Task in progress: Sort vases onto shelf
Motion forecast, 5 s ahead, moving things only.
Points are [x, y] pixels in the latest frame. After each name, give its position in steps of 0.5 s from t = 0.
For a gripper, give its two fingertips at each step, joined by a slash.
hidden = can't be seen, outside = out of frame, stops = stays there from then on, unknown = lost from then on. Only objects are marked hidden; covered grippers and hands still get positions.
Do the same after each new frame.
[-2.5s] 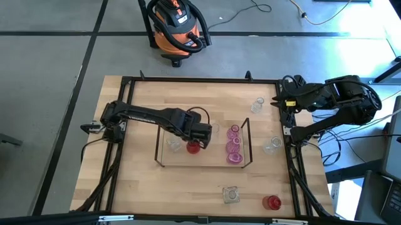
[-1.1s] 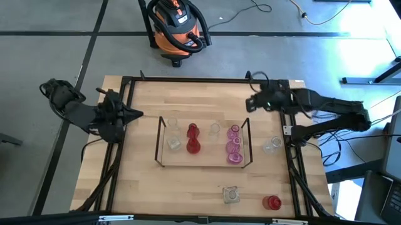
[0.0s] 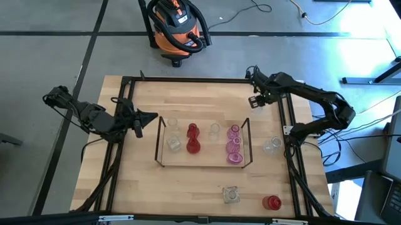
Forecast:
small clear glass vase: [258, 106] hidden hidden [246, 94] hidden hidden hidden hidden hidden hidden hidden
robot's right gripper: [262, 104]/[267, 102] [258, 105]/[259, 105] [257, 99]/[258, 99] [245, 97]/[245, 97] [226, 129]/[226, 129] [216, 143]/[216, 143] [215, 147]/[215, 147] [216, 146]/[216, 146] [215, 146]/[215, 146] stops

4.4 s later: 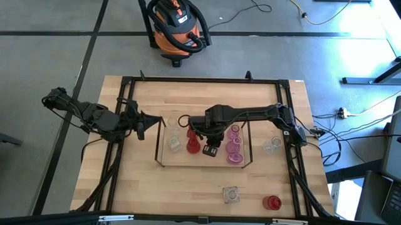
robot's left gripper: [161, 118]/[161, 118] [161, 119]/[161, 119] [161, 119]/[161, 119] [162, 120]/[162, 120] [163, 121]/[163, 121] [166, 125]/[166, 125] stops
robot's right gripper: [214, 146]/[215, 145] [213, 147]/[214, 145] [213, 148]/[214, 145] [215, 145]/[216, 142] [212, 156]/[213, 153] [211, 159]/[213, 157] [212, 158]/[214, 157] [212, 154]/[213, 152] [214, 153]/[216, 152] [242, 127]/[244, 125] [270, 133]/[273, 132]

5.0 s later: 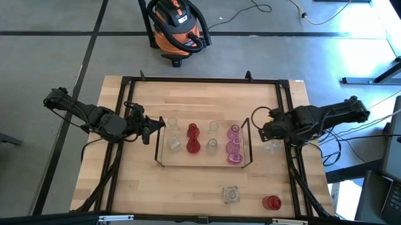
round clear glass vase: [272, 145] [272, 145] [269, 145] [269, 145] [268, 144] [266, 144] [253, 149] [238, 155] [227, 158] [215, 162] [213, 161]
robot's right gripper: [270, 133]/[273, 132] [277, 137]/[282, 135] [275, 141]/[280, 140] [267, 145]/[272, 144] [268, 146]/[270, 146] [270, 144]/[271, 144] [268, 149]/[269, 149] [242, 153]/[243, 152] [223, 163]/[224, 163] [217, 159]/[217, 159] [217, 159]/[217, 158]

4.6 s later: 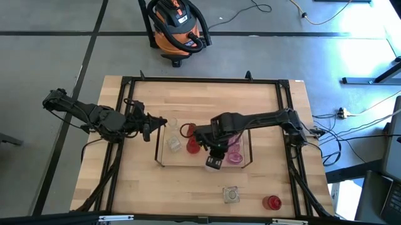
robot's right gripper: [217, 160]/[217, 159] [217, 158]/[218, 157] [215, 155]/[216, 155] [215, 157]/[215, 156] [215, 156]/[215, 155] [214, 154]/[215, 153] [214, 154]/[215, 151] [214, 156]/[216, 152] [214, 155]/[215, 151] [212, 153]/[214, 150] [216, 151]/[218, 147]

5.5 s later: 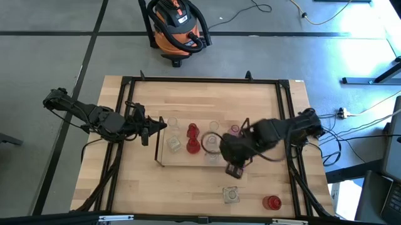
red glass vase: [272, 202] [272, 202] [272, 202] [272, 202] [272, 202] [271, 201] [264, 192] [248, 172] [219, 167] [197, 164] [192, 164]
robot's right gripper: [231, 161]/[232, 157] [237, 178]/[239, 174] [259, 192]/[260, 188] [279, 201]/[281, 198] [277, 201]/[280, 198] [276, 203]/[278, 201] [271, 193]/[271, 193] [256, 169]/[257, 169] [226, 166]/[226, 166] [205, 160]/[205, 160] [198, 159]/[198, 159]

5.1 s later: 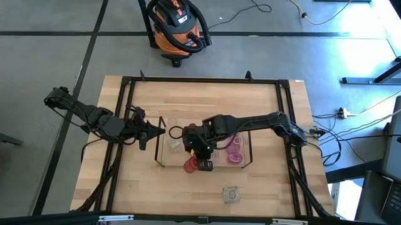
red glass vase: [192, 164] [195, 158] [194, 158] [198, 158] [198, 157] [196, 157] stops
robot's left gripper: [166, 131]/[166, 131] [166, 131]/[166, 131] [166, 131]/[166, 131] [166, 132]/[166, 132] [166, 131]/[166, 131] [166, 131]/[166, 131] [166, 131]/[166, 131] [166, 131]/[166, 131] [166, 131]/[166, 131] [166, 132]/[166, 132] [161, 180]/[161, 180]
robot's right gripper: [198, 159]/[198, 159] [201, 152]/[201, 151] [200, 154]/[200, 153] [199, 154]/[199, 152] [198, 155]/[198, 153] [195, 154]/[195, 152] [193, 153]/[194, 151] [193, 152]/[194, 149] [193, 151]/[193, 149] [193, 143]/[194, 140] [219, 129]/[220, 127]

